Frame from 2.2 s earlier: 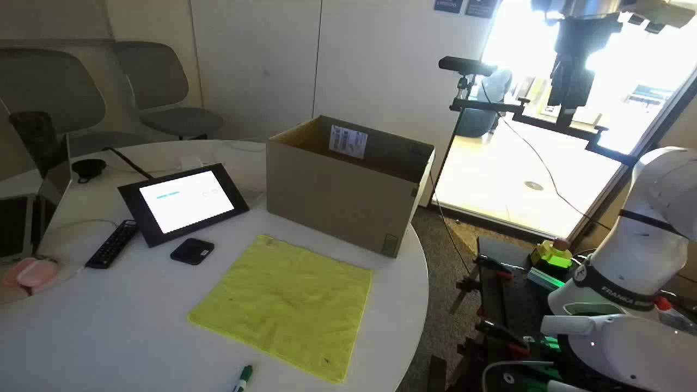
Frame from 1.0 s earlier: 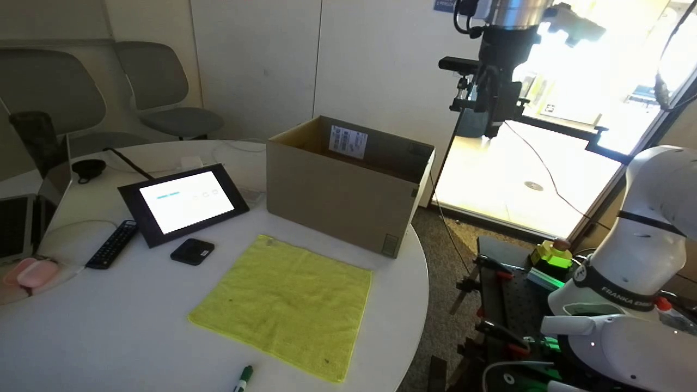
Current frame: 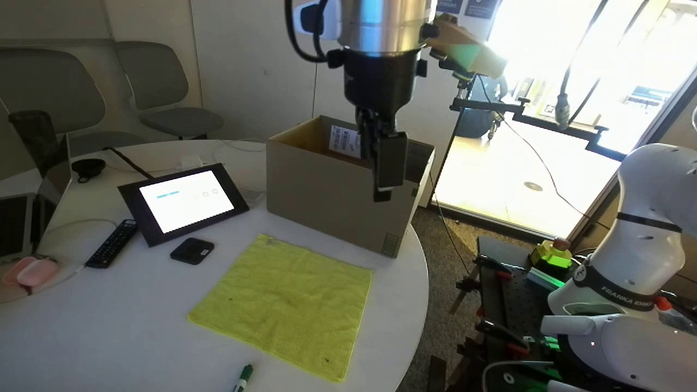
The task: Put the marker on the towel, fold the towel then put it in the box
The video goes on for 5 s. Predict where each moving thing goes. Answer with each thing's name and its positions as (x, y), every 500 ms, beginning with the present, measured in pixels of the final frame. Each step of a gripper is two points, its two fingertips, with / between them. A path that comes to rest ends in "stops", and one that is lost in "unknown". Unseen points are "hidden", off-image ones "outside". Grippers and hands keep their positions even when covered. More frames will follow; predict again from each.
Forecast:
green and white marker: (239, 388) (239, 388) (239, 388) (239, 388) hidden hidden hidden hidden hidden hidden (204, 379)
gripper: (366, 156)/(379, 195) (311, 217)/(323, 264) (268, 288)/(287, 337) (239, 327)/(267, 370) (223, 363)/outside (211, 387)/outside (213, 391)/outside (210, 386)/outside (217, 387)/outside (219, 390)/outside (211, 367)/(216, 373)

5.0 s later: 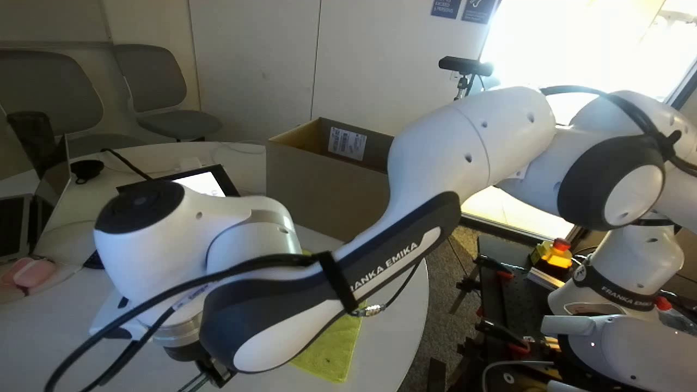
green and white marker: (204, 379) (243, 330) (299, 295) (336, 274) (345, 272) (336, 278) (322, 284) (310, 288) stops
gripper: (211, 367)/(216, 373) (247, 321)/(249, 329) (304, 291)/(304, 298) (344, 270)/(343, 276) (349, 271)/(346, 276) (342, 278)/(339, 282) (322, 277)/(319, 281) (314, 272)/(303, 288) (322, 263)/(302, 291) (360, 255)/(341, 282) (402, 252)/(379, 273)

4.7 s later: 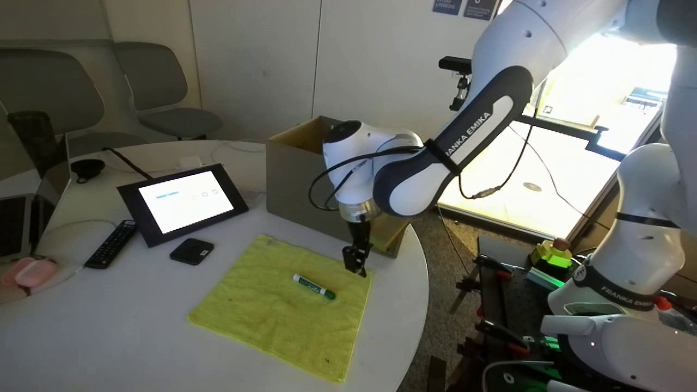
green and white marker: (315, 286) (315, 286) (315, 286) (315, 286) (315, 286) (315, 286) (318, 282) (328, 282) stops
yellow towel: (286, 306) (286, 306) (286, 306) (286, 306) (286, 306) (287, 305) (293, 302) (303, 300) stops
gripper: (384, 249)/(363, 274) (408, 263)/(384, 282) (409, 276)/(383, 290) (398, 274)/(370, 285) (379, 274)/(350, 284) (377, 273)/(348, 283) (379, 269)/(351, 278) (378, 280)/(361, 286) (373, 281)/(363, 285) (364, 279)/(361, 281) (361, 279)/(356, 281)

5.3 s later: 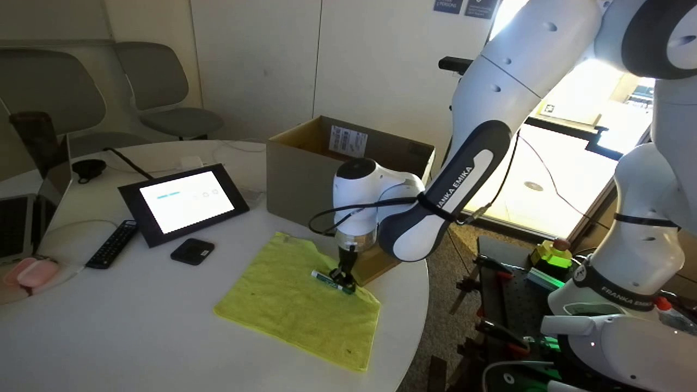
gripper: (356, 286)/(353, 288) (339, 306)/(335, 309) (337, 318)/(330, 329) (356, 327)/(353, 366) (362, 333)/(374, 377) (359, 327)/(372, 367) (355, 332)/(369, 372) (352, 329)/(364, 369) (352, 337)/(358, 358) (353, 339)/(354, 344) (343, 323)/(344, 329)

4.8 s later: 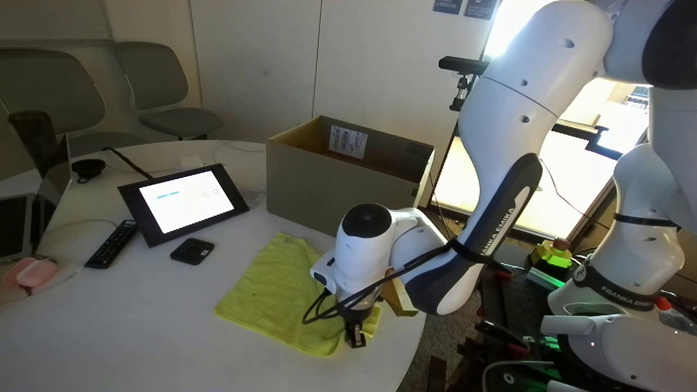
gripper: (348, 332)/(350, 339) (338, 306)/(338, 311) (330, 276)/(329, 281) (331, 274)/(328, 278) (325, 276)/(312, 294) (315, 281)/(282, 312) (297, 298)/(256, 325) (277, 316)/(229, 337) (266, 318)/(216, 337) (260, 315)/(208, 332) (266, 315)/(210, 341)

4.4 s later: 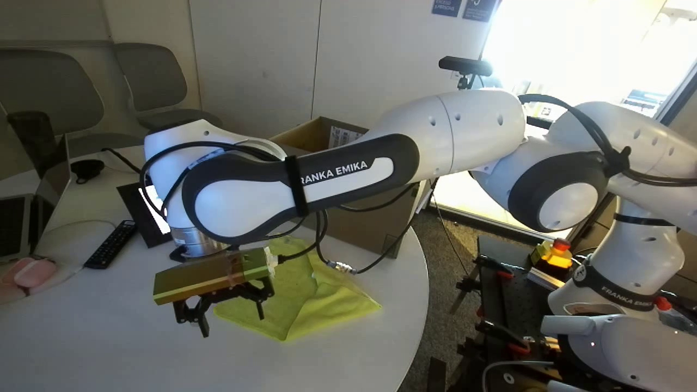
gripper: (261, 314)/(211, 330) (263, 316)/(207, 342) (276, 308)/(223, 333) (294, 294)/(250, 313) (294, 288)/(252, 300) (303, 296)/(261, 309) (324, 305)/(283, 318) (326, 314)/(286, 324) (332, 322)/(294, 329) (336, 325)/(299, 332) (363, 331)/(326, 341)

